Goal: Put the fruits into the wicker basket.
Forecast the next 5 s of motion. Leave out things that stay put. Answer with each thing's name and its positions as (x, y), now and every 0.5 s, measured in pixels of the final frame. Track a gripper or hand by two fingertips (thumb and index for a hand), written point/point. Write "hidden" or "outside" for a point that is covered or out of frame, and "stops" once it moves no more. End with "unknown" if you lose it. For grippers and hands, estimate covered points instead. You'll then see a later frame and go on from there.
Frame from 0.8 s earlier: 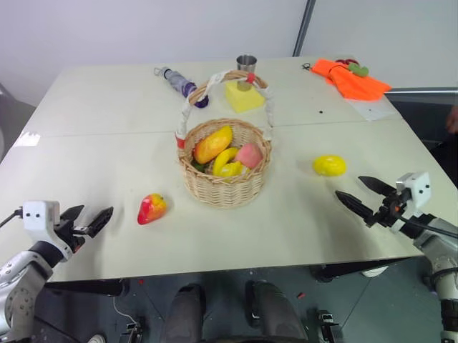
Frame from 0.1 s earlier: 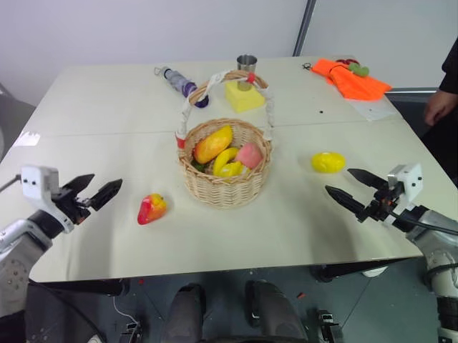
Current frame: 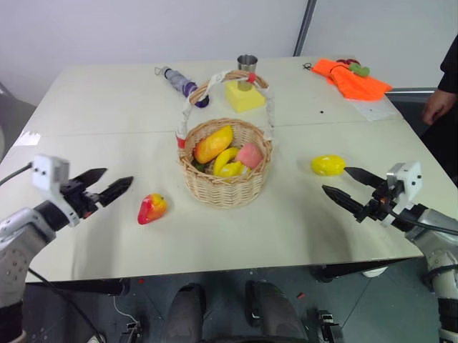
red and yellow fruit: (152, 209) (152, 197) (152, 184) (190, 158) (212, 155) (201, 167) (200, 167) (200, 167) (200, 167) (210, 163) (252, 148)
yellow lemon: (329, 165) (329, 165) (329, 165) (329, 165) (329, 165) (331, 161) (291, 152) (233, 145) (222, 153) (232, 148) (273, 137)
wicker basket: (225, 155) (225, 155) (225, 155) (225, 155) (225, 155) (225, 155) (225, 155) (225, 155) (225, 155) (236, 149) (281, 137)
left gripper: (107, 169)/(133, 177) (124, 170)/(144, 182) (141, 171)/(155, 186) (186, 152)/(201, 170) (220, 141)/(239, 167) (225, 157)/(240, 192) (198, 159)/(215, 192) (158, 152)/(178, 178) (161, 150)/(184, 174) (164, 149)/(187, 173) (169, 147)/(192, 171)
right gripper: (322, 186)/(343, 168) (304, 202)/(320, 175) (286, 218)/(297, 183) (282, 213)/(292, 175) (302, 177)/(321, 151) (316, 167)/(338, 148) (281, 165)/(300, 142) (223, 156)/(242, 128) (237, 161)/(257, 129) (264, 128)/(277, 115) (319, 114)/(328, 107)
human hand: (433, 119)/(427, 124) (430, 123)/(424, 127) (427, 127)/(422, 131) (426, 128)/(420, 131) (428, 124)/(423, 128) (428, 122)/(423, 126) (421, 121)/(416, 125) (412, 118)/(408, 122) (409, 118)/(405, 121) (422, 133)/(418, 137) (435, 139)/(433, 144)

